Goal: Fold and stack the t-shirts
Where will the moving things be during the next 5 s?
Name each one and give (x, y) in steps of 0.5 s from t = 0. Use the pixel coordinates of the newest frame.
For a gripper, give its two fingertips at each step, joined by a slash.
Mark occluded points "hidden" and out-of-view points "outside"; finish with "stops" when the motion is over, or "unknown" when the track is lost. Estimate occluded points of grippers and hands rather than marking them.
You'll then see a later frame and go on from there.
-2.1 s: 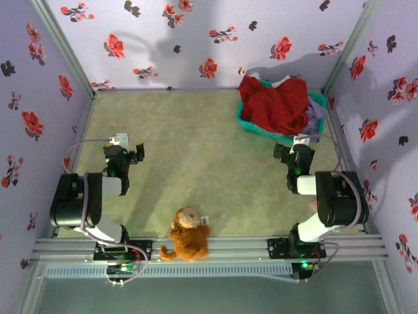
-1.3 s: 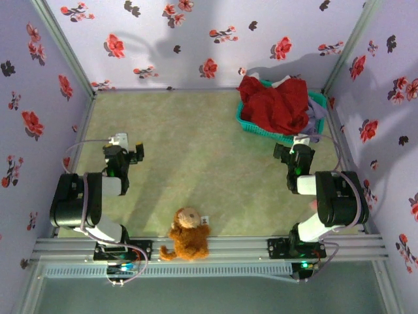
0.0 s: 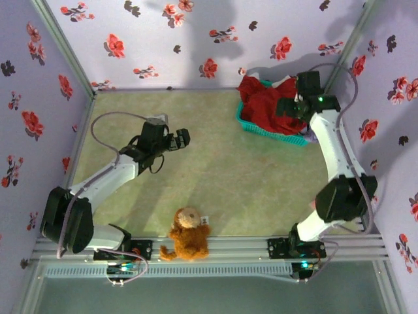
red t-shirt: (274, 105) (274, 105) (274, 106) (274, 107) (277, 109) (283, 114) (284, 111) (285, 108) stops
teal laundry basket with clothes: (282, 113) (282, 113) (282, 113) (282, 114) (283, 115) (291, 120) (292, 118) stops
robot's left gripper: (164, 139)/(185, 134) (188, 142)/(207, 137) (220, 142)/(233, 136) (236, 128)/(246, 121) (246, 121)/(254, 113) (253, 114)/(261, 105) (255, 112)/(262, 103) (251, 120)/(260, 111) (234, 115)/(244, 106) (220, 127)/(233, 120) (220, 131)/(232, 123)
robot's right gripper: (283, 110)/(308, 114) (285, 94)/(301, 96) (292, 97)/(293, 97) (299, 112)/(299, 112) (298, 132)/(298, 132) (293, 144)/(293, 144) (277, 141)/(277, 141) (281, 130)/(281, 130) (292, 117)/(297, 123) (280, 108)/(287, 115) (275, 107)/(276, 108)

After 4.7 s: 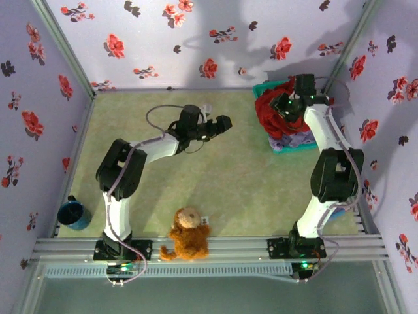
red t-shirt: (285, 107) (286, 107) (285, 88) (229, 136) (196, 164) (195, 162) (195, 162) (193, 160) (192, 154) (198, 169) (198, 169)
robot's left gripper: (220, 131)/(232, 124) (213, 123)/(225, 115) (179, 113)/(190, 103) (127, 128)/(139, 116) (125, 152)/(139, 140) (146, 145)/(160, 137) (168, 139)/(175, 136) (166, 138)/(166, 138) (121, 107)/(121, 106) (121, 164)/(134, 158) (139, 136)/(152, 132)
robot's right gripper: (273, 107)/(280, 113) (278, 102)/(278, 103) (256, 54)/(256, 54) (189, 92)/(189, 92) (178, 108)/(187, 111) (197, 123)/(210, 125) (208, 150)/(220, 150) (213, 158)/(213, 158) (232, 129)/(233, 129) (228, 175)/(239, 176) (233, 161)/(245, 163)

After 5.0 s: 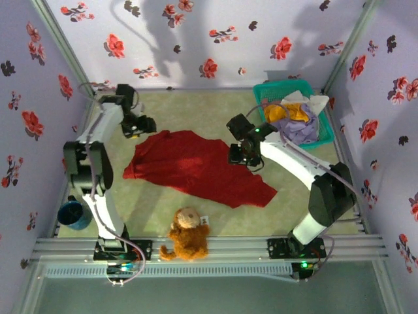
red t-shirt: (198, 169) (198, 169) (198, 169) (186, 162) (174, 169) (174, 169) (172, 164) (187, 115) (198, 96) (194, 157) (200, 164)
robot's left gripper: (139, 136)/(153, 132) (154, 131)/(167, 131) (165, 134)/(165, 134) (112, 98)/(113, 98) (82, 129)/(83, 129) (86, 130)/(86, 130) (88, 130)/(88, 130) (72, 86)/(72, 86) (69, 75)/(69, 74) (89, 136)/(89, 136) (93, 149)/(100, 137)
robot's right gripper: (233, 161)/(245, 163) (234, 162)/(246, 163) (236, 163)/(248, 164) (236, 161)/(248, 163) (232, 164)/(244, 165) (230, 171)/(239, 172) (233, 158)/(233, 158) (265, 76)/(265, 76) (301, 39)/(302, 39) (253, 159)/(253, 159) (245, 185)/(245, 185)

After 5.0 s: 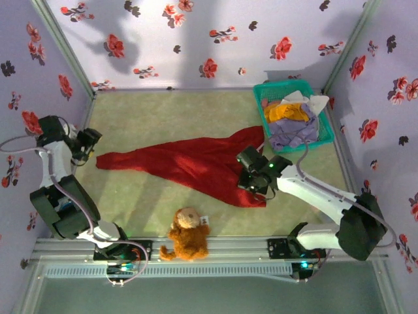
red t-shirt: (200, 164) (194, 161) (188, 158) (185, 157) (185, 157) (173, 154) (153, 148) (153, 149) (153, 149) (155, 143) (166, 150)
robot's left gripper: (93, 149)/(100, 138) (87, 129)/(94, 117) (92, 139)/(97, 127) (153, 153)/(162, 146) (166, 166)/(174, 162) (164, 152)/(164, 152) (102, 133)/(102, 133) (110, 141)/(110, 140) (112, 141)/(112, 141) (107, 127)/(107, 127) (92, 128)/(92, 128)
robot's right gripper: (245, 185)/(245, 186) (181, 154)/(182, 154) (152, 157)/(163, 156) (217, 140)/(229, 142) (228, 147)/(240, 150) (232, 145)/(244, 148) (229, 143)/(240, 146) (211, 116)/(222, 119) (208, 118)/(217, 122) (206, 113)/(207, 113) (229, 147)/(239, 148)

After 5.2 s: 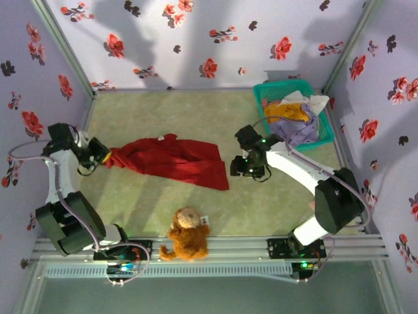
red t-shirt: (172, 160) (172, 160) (172, 160) (173, 159) (174, 158) (181, 164) (188, 170) (194, 175) (194, 175) (194, 175) (194, 172)
robot's left gripper: (109, 153)/(109, 153) (112, 159)/(112, 159) (113, 159)/(113, 158) (113, 158)/(113, 158) (106, 135)/(106, 135) (82, 75)/(82, 74) (148, 147)/(148, 147) (146, 182)/(158, 175) (149, 195)/(156, 191) (148, 198)/(152, 195) (150, 186)/(150, 186)
robot's right gripper: (235, 173)/(248, 175) (225, 160)/(234, 162) (218, 159)/(226, 160) (221, 161)/(222, 161) (234, 136)/(235, 136) (261, 95)/(261, 95) (287, 150)/(287, 150) (289, 163)/(289, 163) (287, 164)/(287, 164) stops

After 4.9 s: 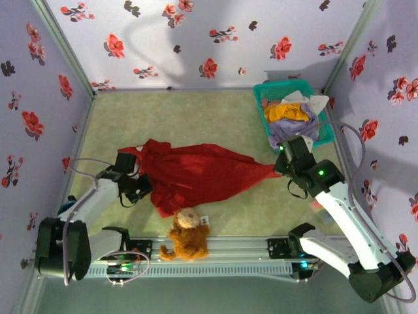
red t-shirt: (194, 175) (192, 157) (185, 123) (175, 97) (166, 97) (166, 112) (165, 127) (170, 145) (173, 160) stops
robot's left gripper: (150, 191)/(151, 190) (134, 136)/(135, 135) (80, 52)/(80, 52) (24, 9)/(24, 9) outside outside (12, 22)/(13, 22) (103, 85)/(103, 85) (103, 100)/(119, 88) (94, 120)/(116, 108) (99, 158)/(109, 149)
robot's right gripper: (286, 162)/(287, 162) (279, 131)/(280, 131) (286, 64)/(286, 65) (302, 29)/(303, 30) (322, 24)/(322, 24) (338, 34)/(339, 34) (306, 40)/(307, 40) (249, 76)/(255, 77) (250, 84)/(267, 85) (257, 129)/(276, 132) (247, 158)/(264, 163)

